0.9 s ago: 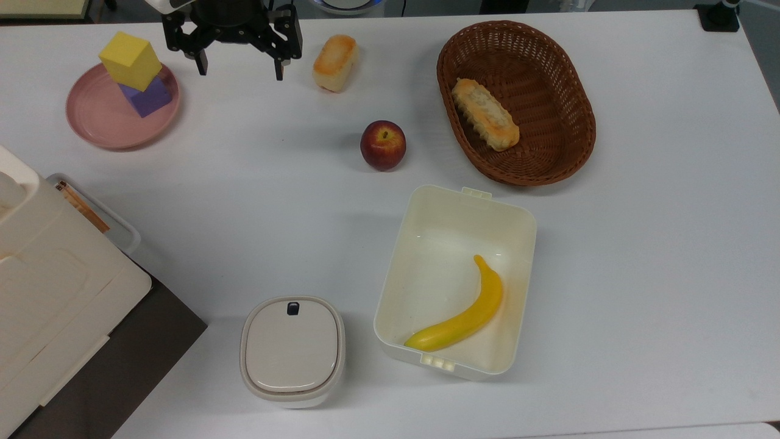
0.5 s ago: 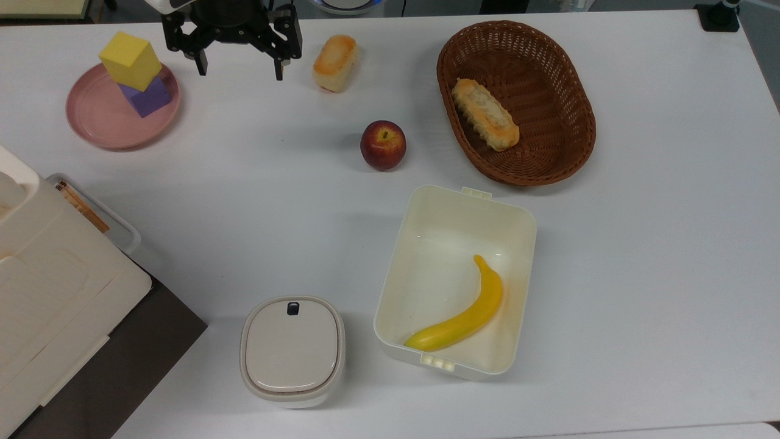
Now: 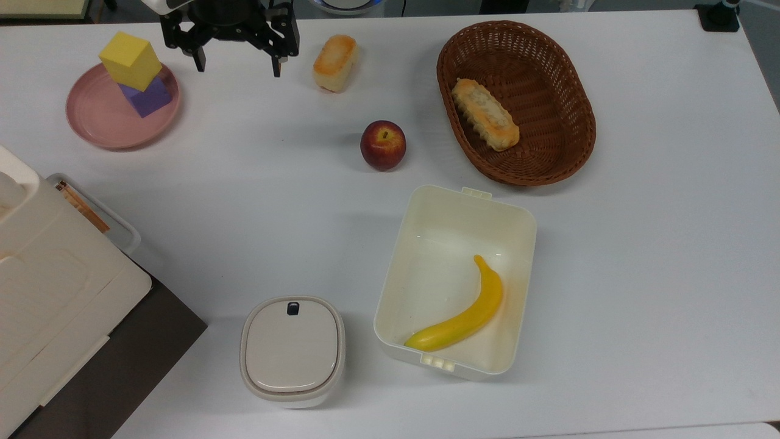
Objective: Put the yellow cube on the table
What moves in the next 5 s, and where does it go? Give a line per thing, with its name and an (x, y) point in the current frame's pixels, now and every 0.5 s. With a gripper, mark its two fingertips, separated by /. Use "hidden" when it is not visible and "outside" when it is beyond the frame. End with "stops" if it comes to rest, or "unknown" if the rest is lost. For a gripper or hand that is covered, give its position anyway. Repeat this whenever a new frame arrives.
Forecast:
yellow cube: (130, 61) (130, 61) (130, 61) (130, 61) (130, 61) (130, 61) (131, 61) (131, 62) (132, 65) (162, 81) (219, 105)
gripper: (205, 66)/(273, 70) (156, 38)/(221, 47) (103, 14)/(163, 24) (101, 31)/(155, 42) (90, 31)/(143, 43) (91, 35)/(144, 47) (98, 44)/(150, 55) (113, 49)/(141, 55) (114, 53)/(143, 58) (138, 65)/(168, 69) (201, 90)/(232, 92)

